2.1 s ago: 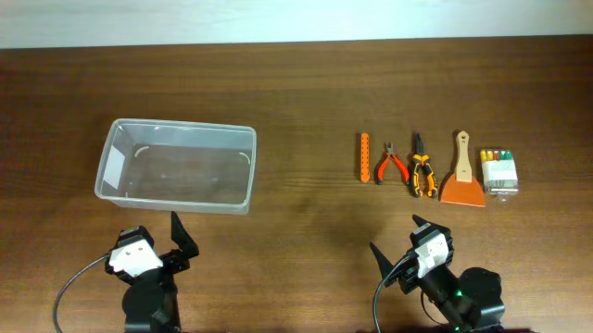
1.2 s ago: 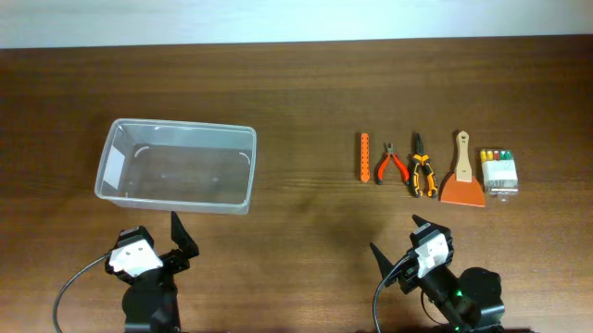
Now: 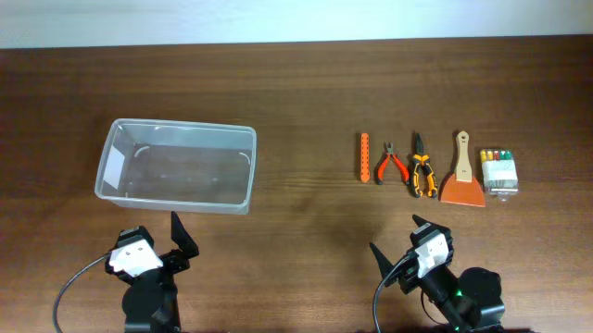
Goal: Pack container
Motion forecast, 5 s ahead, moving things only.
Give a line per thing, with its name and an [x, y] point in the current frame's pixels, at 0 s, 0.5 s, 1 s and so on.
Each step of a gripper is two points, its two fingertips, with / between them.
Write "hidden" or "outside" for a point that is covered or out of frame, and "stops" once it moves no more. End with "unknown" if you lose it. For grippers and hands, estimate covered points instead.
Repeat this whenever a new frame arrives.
clear plastic bin: [177, 166] [177, 166] [177, 166] [177, 166] [193, 169] [229, 172] [249, 170] [258, 162] [271, 157] stops
robot's right gripper: [373, 245]/[412, 219] [382, 235]/[424, 215] [367, 121]/[412, 108] [235, 164]/[270, 159] [257, 188]/[273, 185] [310, 180]/[325, 181] [316, 182]/[328, 185] [313, 183]/[324, 187] [352, 109]/[391, 122] [514, 110]/[561, 130] [479, 151]/[518, 162]

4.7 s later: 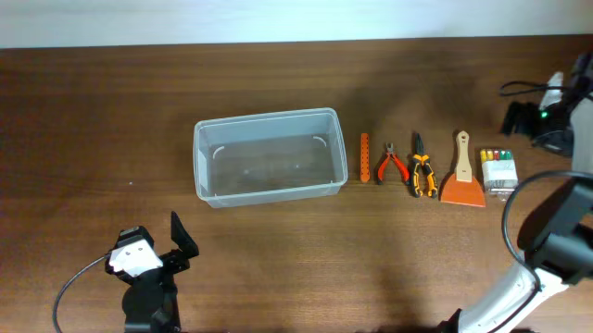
clear case of colored screwdrivers: [499, 174] [499, 174] [496, 179] [461, 118] [334, 136] [305, 151] [306, 158] stops
orange scraper with wooden handle: [462, 173] [462, 173] [460, 174] [460, 174] [460, 174] [460, 174] [460, 174] [460, 174] [458, 174] [464, 165] [452, 135]
robot's right gripper: [502, 131]/[544, 146] [479, 156]/[515, 167] [484, 167]/[504, 174] [470, 92]/[493, 98] [289, 116]/[310, 105] [284, 148]/[323, 137] [469, 68]/[521, 81] [452, 157]/[487, 169] [447, 169]/[464, 175] [450, 171]/[460, 174] [469, 118]/[481, 122]

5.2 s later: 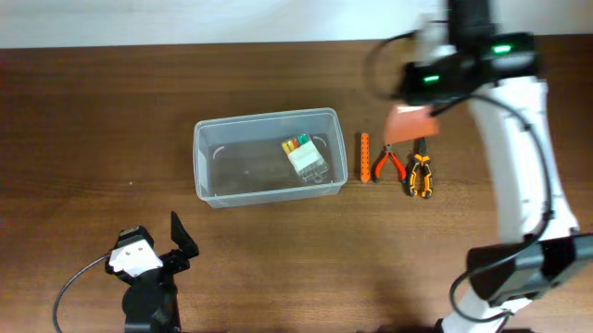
orange scraper with wooden handle: [410, 104] [302, 142] [255, 166] stops
yellow and black long-nose pliers: [421, 168] [421, 168] [421, 168] [421, 168] [421, 168] [421, 168] [390, 169] [339, 170] [287, 172] [267, 174] [268, 176]
robot's right gripper: [399, 92]/[412, 91] [255, 153]/[253, 141] [262, 139]/[269, 113] [435, 89]/[463, 88] [425, 165]/[447, 169] [419, 187]/[438, 191] [429, 187]/[431, 187] [402, 78]/[404, 77] [275, 141]/[275, 138] [289, 164]/[297, 124] [423, 88]/[473, 91]

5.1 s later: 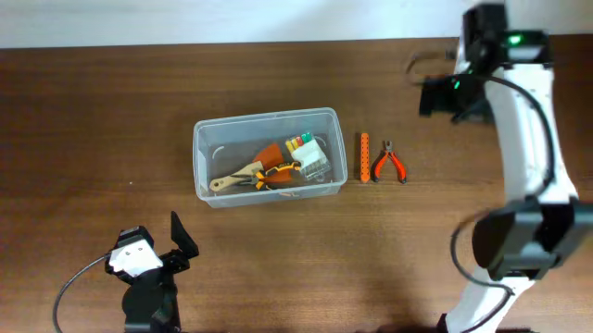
small red cutting pliers: [389, 163] [389, 163] [389, 162] [392, 142] [318, 120] [248, 139] [234, 155] stops
orange bit holder strip: [364, 157] [364, 157] [364, 157] [364, 157] [364, 157] [364, 157] [364, 157] [364, 157] [364, 157] [368, 145] [359, 106]
robot's right gripper: [424, 115]/[469, 120] [399, 173]/[429, 176] [389, 176]/[409, 177] [399, 180]/[400, 180] [362, 93]/[363, 92] [249, 126]/[249, 125] [257, 158]/[275, 124] [389, 98]/[420, 99] [358, 155]/[383, 157] [363, 168]/[370, 169] [359, 86]/[362, 86]

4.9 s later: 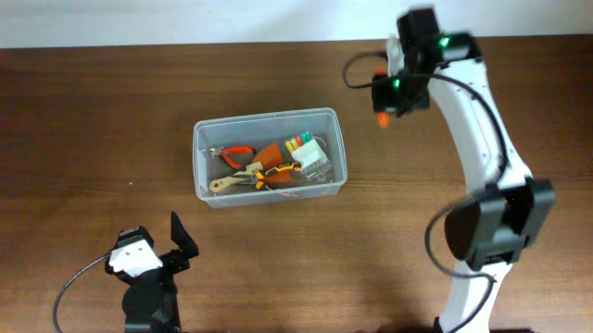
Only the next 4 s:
orange bit holder strip: [382, 98] [267, 140] [259, 145] stops
robot's right gripper: [375, 104]/[378, 104] [278, 148]/[278, 145] [275, 160]/[282, 121] [334, 118]/[375, 89] [337, 118]/[380, 90] [403, 138]/[459, 112] [391, 242]/[434, 223] stops

